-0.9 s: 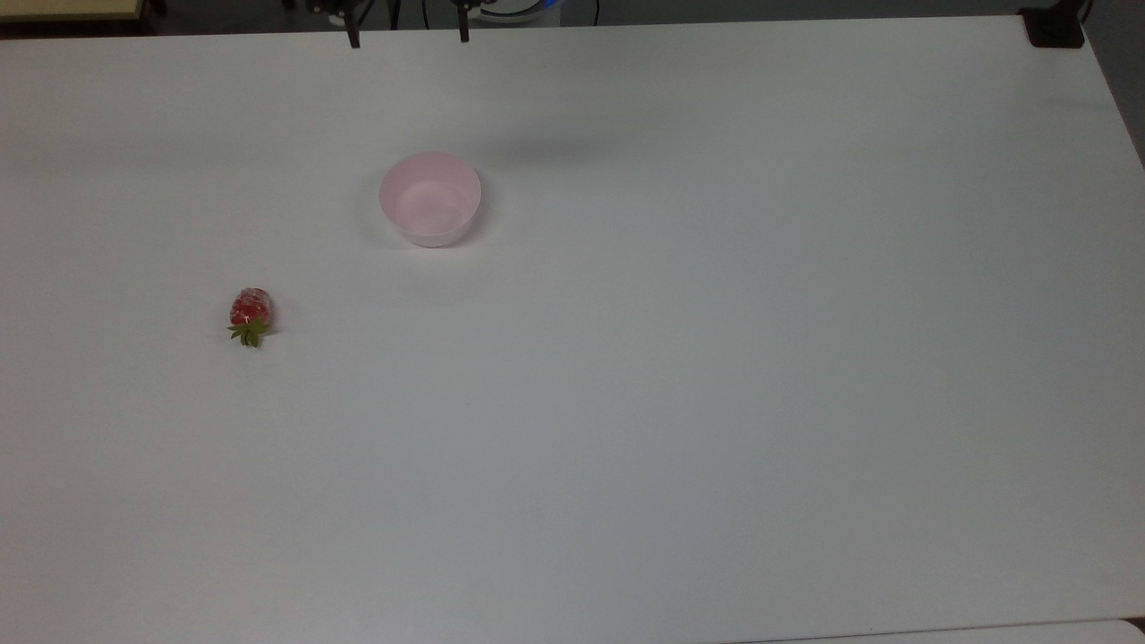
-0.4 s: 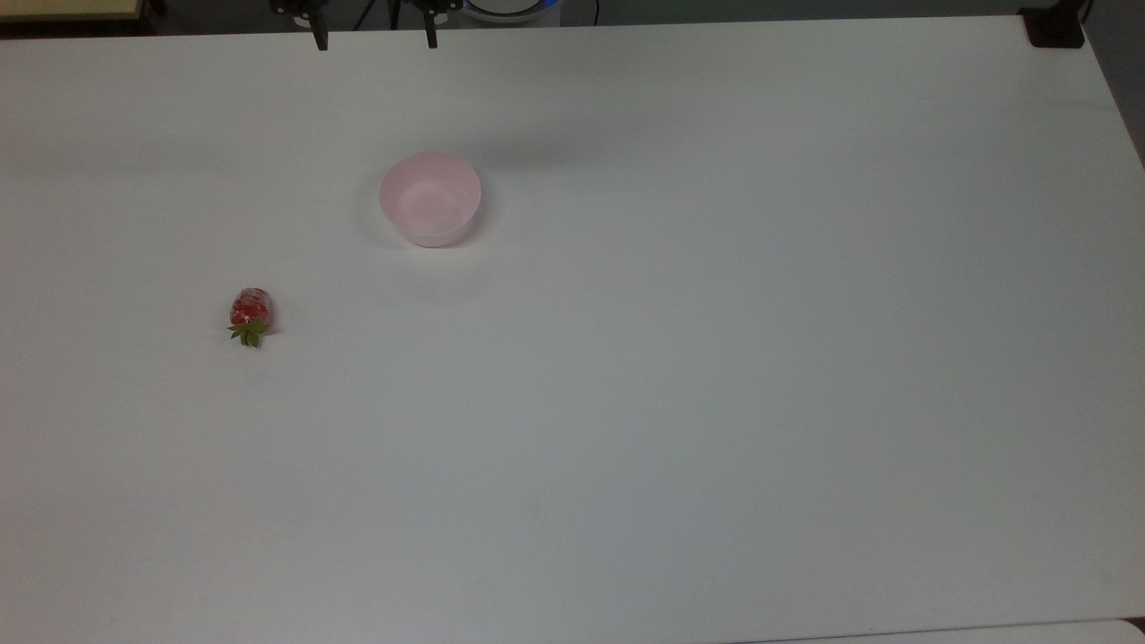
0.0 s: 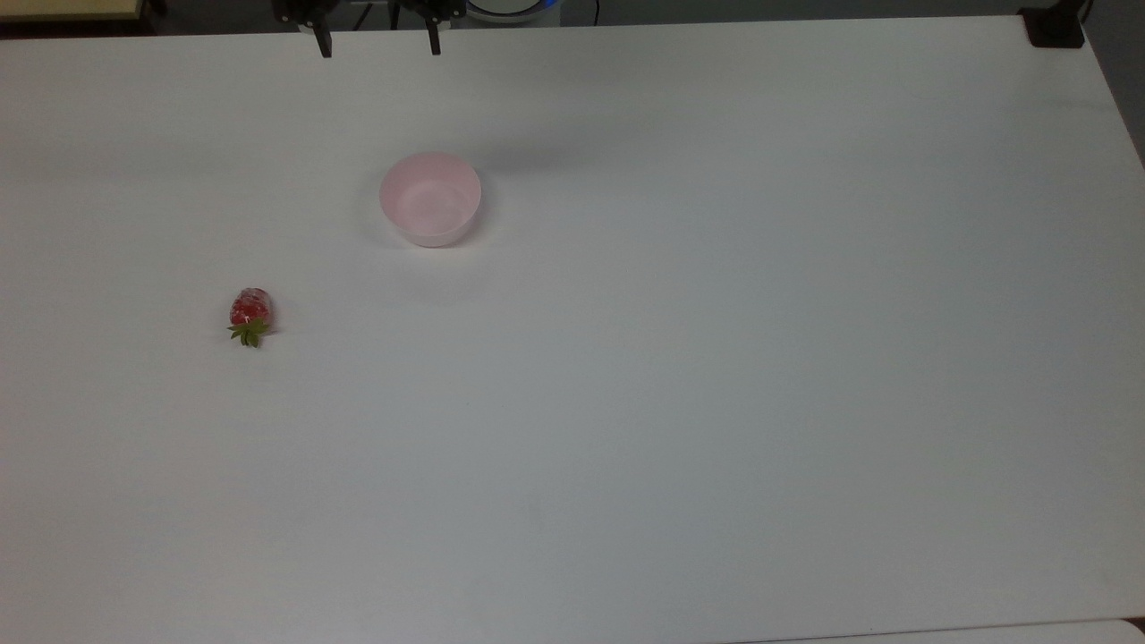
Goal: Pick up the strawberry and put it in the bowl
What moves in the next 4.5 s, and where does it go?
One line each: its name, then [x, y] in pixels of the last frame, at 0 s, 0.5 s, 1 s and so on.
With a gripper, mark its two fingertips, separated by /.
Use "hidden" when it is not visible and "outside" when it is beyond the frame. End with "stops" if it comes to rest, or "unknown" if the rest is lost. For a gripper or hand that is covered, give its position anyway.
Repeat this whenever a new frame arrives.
red strawberry: [251, 315] [251, 315] [251, 315] [252, 315] [251, 318] [243, 276] [423, 186] [445, 199] [435, 204] [435, 204]
robot gripper: [327, 55]/[436, 54] [274, 165]/[381, 163] [230, 257]/[329, 253] [215, 312]/[292, 308] [230, 317]/[276, 313] [222, 276]/[268, 273] [403, 192]/[443, 178] [424, 200]/[464, 185] [401, 199]/[480, 173] [410, 95]/[512, 90]

